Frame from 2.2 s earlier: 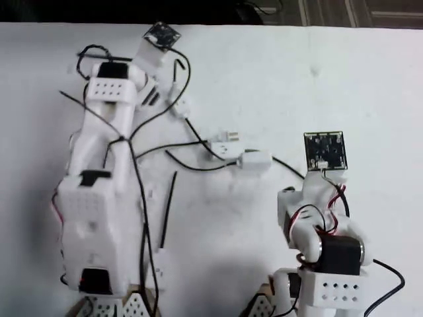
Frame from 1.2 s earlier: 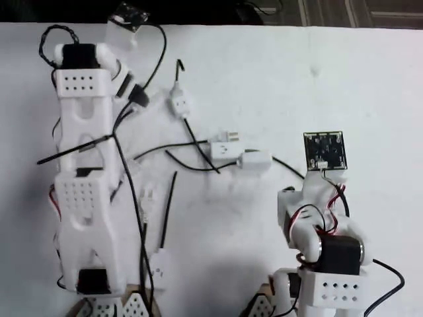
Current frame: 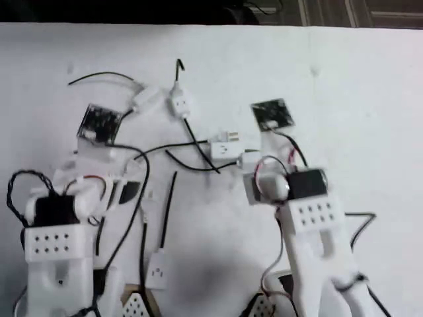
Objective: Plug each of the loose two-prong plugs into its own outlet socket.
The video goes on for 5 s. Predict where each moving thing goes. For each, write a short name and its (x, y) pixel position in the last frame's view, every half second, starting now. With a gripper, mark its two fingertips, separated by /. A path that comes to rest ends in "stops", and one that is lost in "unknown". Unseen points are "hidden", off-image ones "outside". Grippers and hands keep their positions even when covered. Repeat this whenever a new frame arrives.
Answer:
white two-prong plug with black cord: (148, 203) (148, 203) (148, 203) (148, 203) (148, 203) (148, 203) (148, 203) (165, 203) (206, 204) (247, 204) (275, 203)
white multi-outlet socket with black cord: (254, 160) (254, 160) (254, 165) (254, 172) (255, 173) stops
left gripper: (100, 174)/(137, 189) (99, 194)/(133, 204) (102, 199)/(135, 208) (98, 199)/(131, 206) (88, 198)/(123, 203) (78, 198)/(114, 199) (73, 200)/(109, 197) (70, 200)/(106, 196) (71, 199)/(107, 195) stops
right gripper: (250, 180)/(260, 177) (235, 162)/(248, 157) (239, 156)/(254, 150) (227, 170)/(243, 162) (184, 187)/(201, 179) (141, 205)/(158, 195) (142, 204)/(157, 197) (158, 202)/(172, 198) (198, 197)/(211, 197) (238, 191)/(250, 195) (268, 195)/(277, 194)

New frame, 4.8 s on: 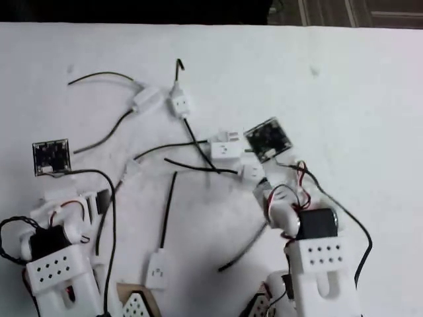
white two-prong plug with black cord: (271, 205) (281, 200) (284, 195) (280, 192) (275, 191) (272, 192) (277, 202) (261, 200) (240, 190) (212, 192) (207, 188)
left gripper: (73, 197)/(108, 194) (73, 197)/(108, 194) (73, 197)/(108, 194) (73, 197)/(108, 194) (73, 197)/(109, 194) (73, 197)/(109, 194) (73, 197)/(109, 194) (79, 186)/(116, 188) (89, 158)/(130, 159) (129, 151)/(176, 161) (150, 171)/(195, 191)
right gripper: (262, 188)/(274, 194) (277, 204)/(281, 194) (281, 202)/(284, 188) (280, 199)/(281, 186) (276, 198)/(277, 185) (272, 198)/(274, 185) (273, 206)/(276, 194) (254, 206)/(262, 195) (227, 182)/(244, 176) (197, 184)/(216, 177) (192, 183)/(209, 176)

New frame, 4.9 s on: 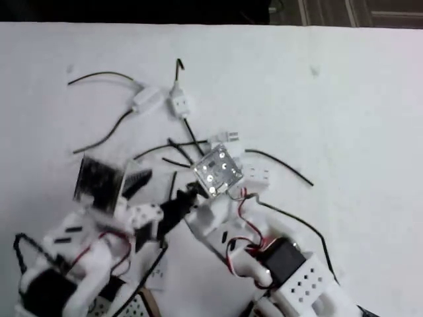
white two-prong plug with black cord: (204, 189) (217, 185) (267, 174) (317, 162) (328, 160) (329, 160) (329, 160) (328, 160) (320, 162) (278, 175) (231, 186)
white multi-outlet socket with black cord: (253, 175) (253, 175) (253, 175) (253, 175) (253, 175) (254, 175) (256, 177) (244, 183) (211, 199) (207, 199) (207, 199)
left gripper: (151, 170)/(197, 191) (145, 174)/(186, 193) (165, 171)/(198, 193) (184, 168)/(210, 194) (201, 166)/(221, 191) (217, 165)/(232, 187) (231, 167)/(237, 187) (227, 177)/(232, 192) (189, 195)/(197, 214) (160, 192)/(179, 218) (118, 197)/(145, 210)
right gripper: (189, 185)/(207, 178) (202, 175)/(219, 170) (256, 162)/(272, 162) (310, 149)/(325, 155) (322, 147)/(336, 154) (323, 147)/(336, 154) (323, 147)/(336, 154) (323, 147)/(336, 154) (313, 150)/(327, 156) (269, 167)/(284, 168) (222, 179)/(238, 177)

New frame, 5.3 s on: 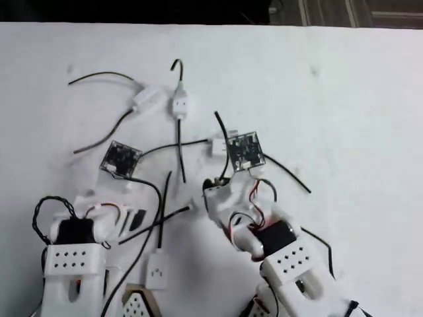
white two-prong plug with black cord: (217, 189) (217, 192) (218, 190) (219, 187) (219, 188) (218, 186) (218, 187) (217, 191) (219, 191) (223, 189) (227, 186)
right gripper: (207, 181)/(224, 179) (206, 184)/(223, 182) (208, 182)/(225, 179) (210, 179)/(227, 177) (211, 179)/(226, 177) (210, 178)/(226, 175) (210, 179)/(226, 177) (208, 184)/(223, 180) (208, 189)/(224, 183) (212, 195)/(230, 186) (214, 192)/(234, 187)

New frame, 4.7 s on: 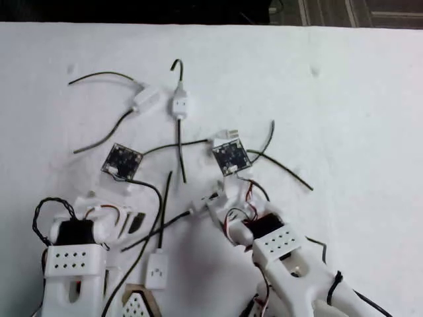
white two-prong plug with black cord: (225, 187) (228, 185) (231, 182) (233, 179) (232, 177) (231, 174) (227, 176) (208, 198) (195, 214) (203, 210) (209, 206)
left gripper: (116, 206)/(142, 219) (116, 206)/(142, 219) (116, 206)/(142, 219) (116, 206)/(142, 219) (116, 206)/(142, 219) (116, 206)/(142, 219) (119, 202)/(146, 214) (134, 179)/(164, 190) (145, 162)/(178, 171) (144, 164)/(176, 173) (140, 166)/(172, 175)
right gripper: (213, 196)/(231, 187) (215, 189)/(236, 187) (218, 182)/(241, 186) (222, 176)/(241, 182) (224, 173)/(239, 179) (224, 170)/(238, 175) (219, 173)/(234, 174) (199, 195)/(216, 191) (185, 211)/(202, 203) (191, 206)/(207, 199) (199, 202)/(214, 196)

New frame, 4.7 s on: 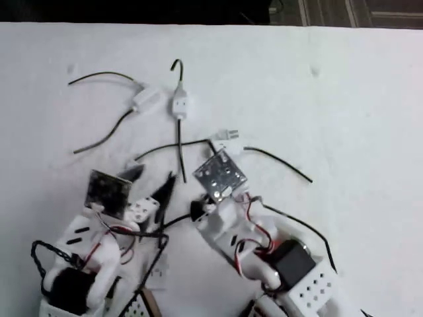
white two-prong plug with black cord: (206, 208) (212, 205) (218, 203) (219, 203) (218, 205) (217, 207) (216, 208) (216, 209) (210, 193) (194, 168) (171, 108)
white multi-outlet socket with black cord: (208, 207) (209, 208) (209, 209) (209, 211) (208, 213) (208, 215) (208, 215) (208, 215) (200, 209) (186, 184) (163, 118)
left gripper: (143, 165)/(176, 174) (138, 167)/(170, 175) (132, 169)/(165, 177) (130, 171)/(166, 180) (130, 173)/(171, 185) (134, 177)/(179, 195) (157, 188)/(193, 221) (182, 202)/(206, 237) (196, 201)/(209, 222) (184, 175)/(197, 192) (160, 110)/(173, 127)
right gripper: (194, 203)/(210, 197) (203, 201)/(218, 196) (213, 198)/(226, 194) (215, 200)/(230, 194) (212, 204)/(230, 195) (214, 204)/(237, 194) (243, 186)/(269, 181) (266, 171)/(296, 172) (270, 168)/(300, 170) stops

